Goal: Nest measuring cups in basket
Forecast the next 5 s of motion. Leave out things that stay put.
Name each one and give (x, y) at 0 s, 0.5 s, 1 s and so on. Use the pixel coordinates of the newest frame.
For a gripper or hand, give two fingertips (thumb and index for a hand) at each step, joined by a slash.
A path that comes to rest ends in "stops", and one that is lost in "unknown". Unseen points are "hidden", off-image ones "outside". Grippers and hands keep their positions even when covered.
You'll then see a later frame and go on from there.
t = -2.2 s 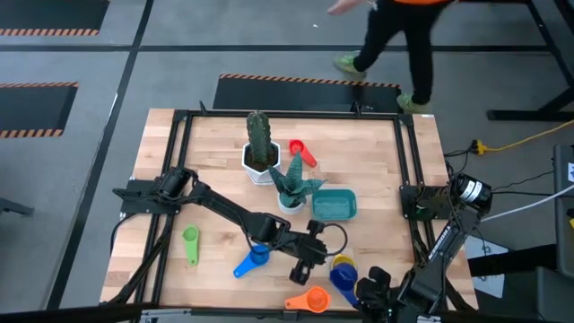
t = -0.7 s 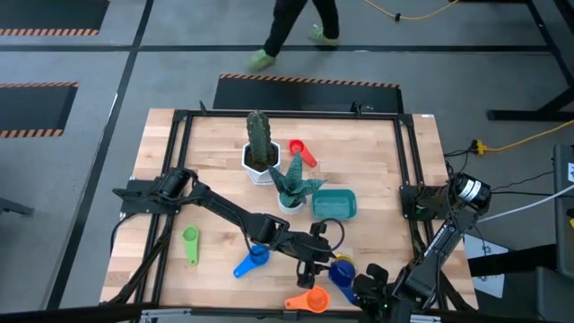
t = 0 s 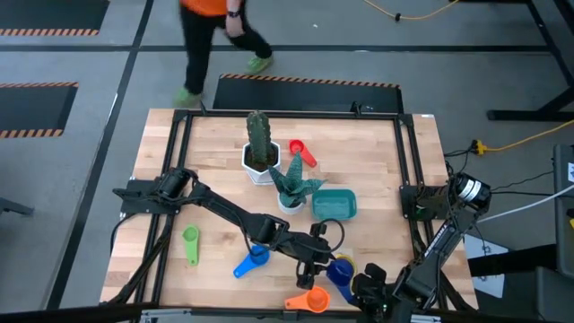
hand on the right: (228, 33)/(234, 37) (171, 42)/(179, 41) (107, 144)/(118, 141) outside outside outside outside outside outside outside outside
robot's right gripper: (349, 301)/(349, 300) (348, 302)/(349, 301) (349, 302)/(349, 301) (350, 304)/(350, 302) (349, 305)/(350, 297) (365, 307)/(366, 298) (376, 286)/(377, 277) (375, 273)/(377, 264) stops

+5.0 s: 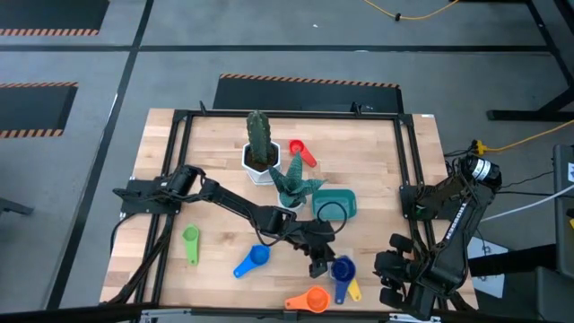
navy measuring cup: (343, 276) (343, 276) (342, 276) (340, 274) (336, 270) (334, 267) stops
yellow measuring cup: (346, 275) (346, 275) (346, 275) (344, 274) (340, 270) (338, 268) (337, 267) (336, 266) (335, 266) hidden hidden
small clear basket: (341, 269) (341, 269) (341, 269) (339, 266) (337, 262) (335, 259) stops
robot's left gripper: (335, 255)/(336, 260) (332, 257)/(331, 263) (320, 267)/(319, 273) (320, 266)/(319, 272) (318, 265)/(317, 271) (313, 265)/(312, 271) (321, 269)/(320, 275) (327, 270)/(326, 275) (329, 268)/(328, 274) (315, 271)/(315, 276) (304, 278)/(306, 285)
robot's right gripper: (374, 271)/(376, 263) (366, 279)/(368, 270) (366, 281)/(368, 273) (355, 292)/(357, 284) (350, 288)/(353, 280) (351, 286)/(354, 278) (347, 282)/(351, 275) (342, 281)/(346, 274) (340, 279)/(343, 272) (350, 285)/(352, 277) (354, 286)/(356, 277)

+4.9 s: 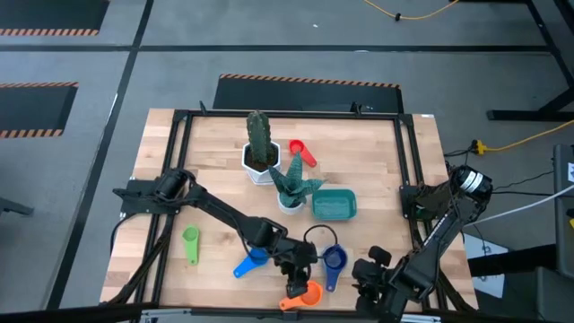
orange measuring cup: (303, 296) (303, 296) (301, 294) (298, 292) (303, 291) (323, 288) (332, 267) (328, 260) stops
robot's left gripper: (306, 280)/(307, 287) (299, 278)/(303, 286) (299, 279)/(304, 286) (299, 282)/(304, 288) (303, 282)/(303, 283) (329, 280)/(329, 280) (330, 258)/(330, 258) (326, 251)/(327, 252) (326, 250)/(327, 251) (324, 252)/(328, 253) (323, 254)/(327, 256)
robot's right gripper: (354, 285)/(356, 277) (354, 286)/(356, 277) (355, 287)/(355, 278) (354, 287)/(355, 278) (355, 285)/(356, 276) (359, 273)/(360, 264) (356, 271)/(357, 262) stops

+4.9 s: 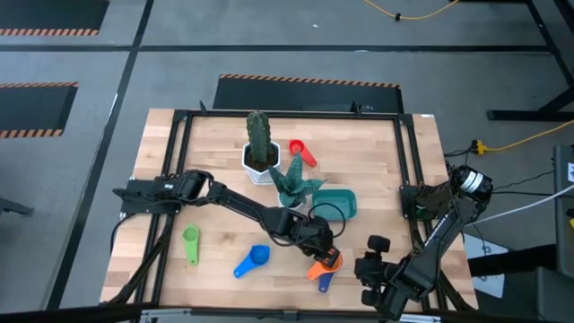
robot's left gripper: (323, 254)/(327, 256) (322, 255)/(326, 258) (318, 255)/(321, 259) (299, 254)/(302, 259) (303, 258)/(306, 262) (312, 264)/(315, 269) (310, 267)/(313, 272) (280, 260)/(282, 266) (234, 237)/(235, 243) (239, 235)/(240, 243) (243, 249)/(245, 261)
robot's right gripper: (356, 270)/(357, 261) (353, 268)/(355, 260) (351, 267)/(353, 259) (349, 278)/(350, 270) (342, 284)/(343, 276) (332, 279)/(333, 271) (331, 282)/(331, 273) (339, 283)/(339, 274) stops

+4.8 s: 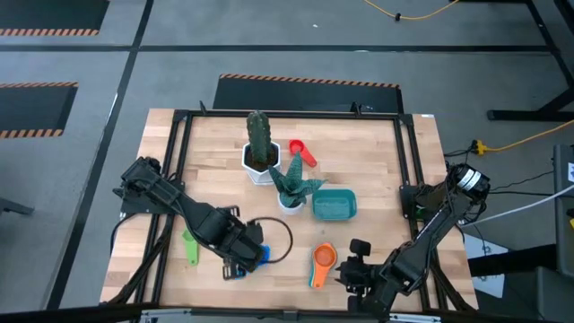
bright blue measuring cup: (254, 259) (254, 259) (254, 259) (254, 259) (254, 259) (254, 259) (258, 258) (258, 259) (258, 258) (268, 253) (282, 257)
robot's left gripper: (238, 240)/(239, 252) (238, 247)/(240, 259) (232, 250)/(233, 261) (239, 253)/(241, 260) (242, 255)/(244, 262) (246, 264)/(247, 270) (252, 262)/(253, 268) (251, 263)/(252, 268) (251, 264)/(251, 265) (260, 261)/(260, 261) (274, 266)/(274, 266)
robot's right gripper: (336, 279)/(337, 270) (337, 279)/(337, 270) (337, 279)/(337, 270) (337, 279)/(337, 270) (337, 279)/(337, 270) (337, 279)/(337, 270) (337, 279)/(337, 270) (337, 279)/(337, 270) (337, 279)/(337, 270) (335, 281)/(336, 272) (312, 258)/(315, 250)

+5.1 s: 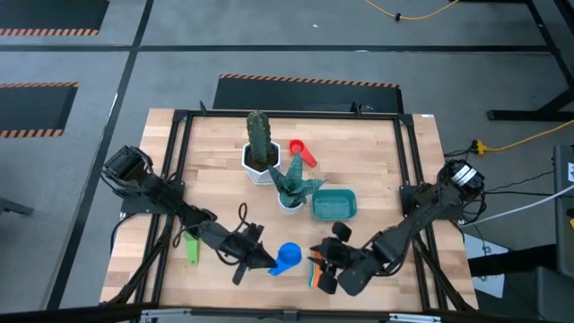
bright blue measuring cup: (286, 257) (287, 254) (286, 253) (286, 252) (286, 250) (286, 248) (285, 248) (285, 248) (287, 249) (320, 268) (325, 270)
robot's right gripper: (309, 258)/(311, 249) (305, 264)/(307, 255) (303, 253)/(306, 245) (302, 254)/(305, 245) (297, 246)/(300, 237) (295, 241)/(297, 235) (295, 238)/(296, 236) (295, 239)/(295, 238) (298, 239)/(298, 239) (327, 250)/(327, 250) (331, 253)/(332, 253)

